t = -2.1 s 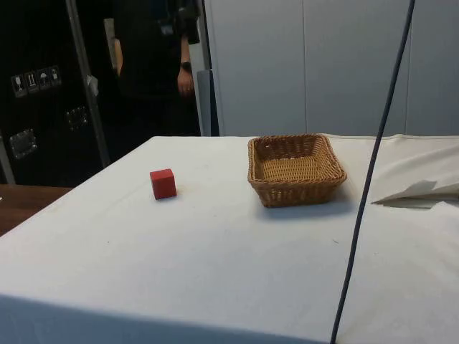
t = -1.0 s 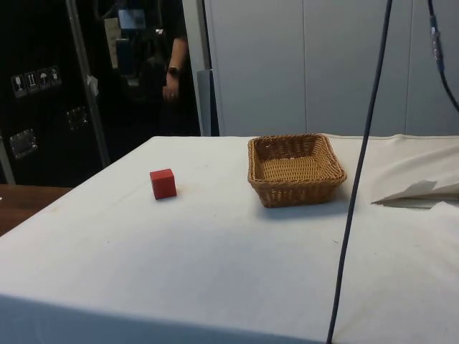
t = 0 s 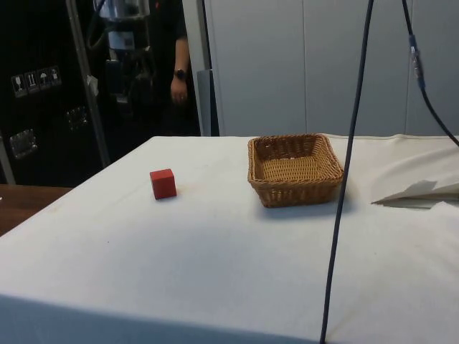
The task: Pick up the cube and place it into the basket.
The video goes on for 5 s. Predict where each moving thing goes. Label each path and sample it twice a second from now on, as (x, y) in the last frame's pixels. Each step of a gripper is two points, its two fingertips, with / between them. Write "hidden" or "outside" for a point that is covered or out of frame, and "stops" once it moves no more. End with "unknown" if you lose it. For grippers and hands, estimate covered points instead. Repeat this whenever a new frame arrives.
robot gripper: (126, 118)/(147, 103) (128, 129)/(145, 114) (134, 140)/(146, 124) (143, 153)/(150, 136) (153, 166)/(154, 148) (158, 175)/(157, 157) (161, 182)/(159, 164) (164, 188)/(161, 169) (164, 189)/(162, 171) (165, 191)/(162, 175) (166, 187)/(162, 175)

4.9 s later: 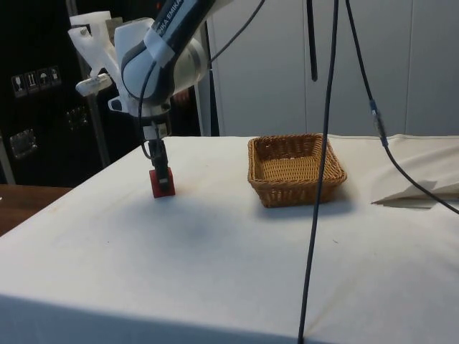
red cube: (162, 183) (166, 165) (177, 142) (189, 125) (208, 116) (228, 111) (248, 114) (268, 125) (287, 140) (288, 149) (290, 161)
robot gripper: (165, 191)/(161, 178) (169, 171)/(165, 161) (180, 149)/(176, 139) (193, 131)/(187, 123) (212, 122)/(205, 114) (234, 117)/(224, 110) (254, 120)/(244, 112) (275, 131)/(263, 123) (296, 147)/(282, 138) (298, 158)/(283, 148) (300, 164)/(284, 150)

